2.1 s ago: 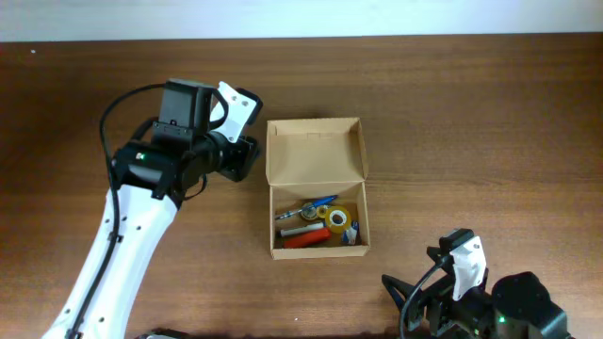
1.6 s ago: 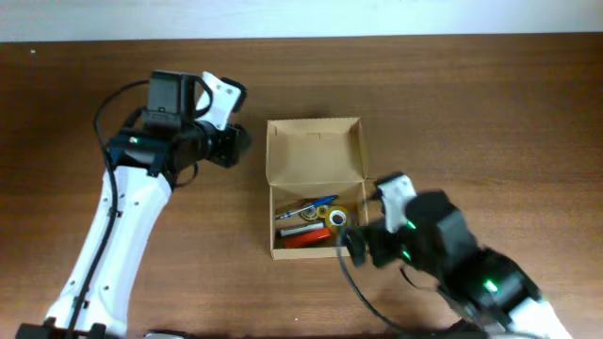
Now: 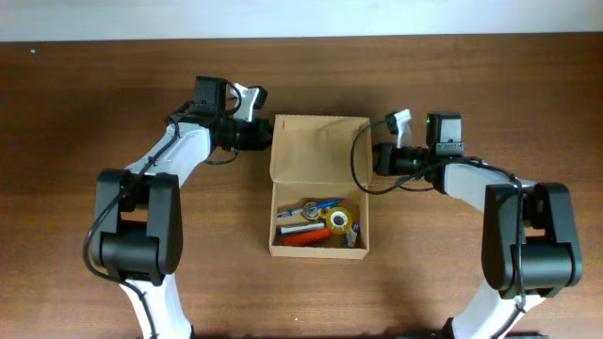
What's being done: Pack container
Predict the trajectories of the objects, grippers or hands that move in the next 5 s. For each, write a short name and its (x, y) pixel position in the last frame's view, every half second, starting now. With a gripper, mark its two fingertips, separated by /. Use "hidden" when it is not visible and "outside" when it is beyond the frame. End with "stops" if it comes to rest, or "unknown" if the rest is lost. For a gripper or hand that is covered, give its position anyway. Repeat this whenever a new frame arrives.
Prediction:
cardboard box with hinged lid: (319, 186) (319, 187) (320, 196) (320, 211) (320, 220) stops
robot's left gripper: (281, 138)/(281, 138) (285, 124)/(285, 124) (288, 126)/(288, 126) (289, 167)/(289, 167) (286, 179)/(286, 179) (286, 177)/(286, 177) (282, 188)/(282, 188) (285, 222)/(285, 222) (286, 241)/(286, 241) (285, 240)/(285, 240) (266, 240)/(266, 240)
robot's right gripper: (357, 154)/(357, 154) (350, 139)/(350, 139) (351, 140)/(351, 140) (351, 143)/(351, 143) (353, 126)/(353, 126) (387, 115)/(387, 115) (390, 137)/(390, 137) (369, 199)/(369, 199) (360, 228)/(360, 228) (361, 228)/(361, 228) (385, 244)/(385, 244)

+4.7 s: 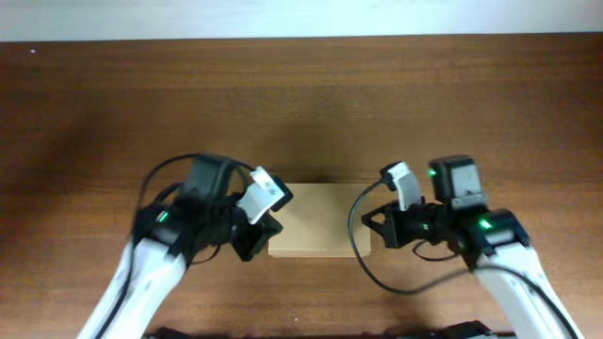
robot's left gripper: (281, 231)/(281, 231) (255, 255)/(255, 255) (224, 242)/(263, 274) (223, 241)/(264, 275) (216, 237)/(259, 270) (196, 223)/(243, 243) (194, 228)/(239, 241) stops
robot's right gripper: (364, 220)/(364, 220) (401, 272)/(401, 272) (400, 317)/(439, 296) (401, 320)/(440, 300) (401, 320)/(440, 300) (401, 320)/(441, 300) (401, 320)/(441, 300) (401, 320)/(441, 300) (401, 320)/(441, 300) (390, 272)/(431, 247) (375, 266)/(413, 246)

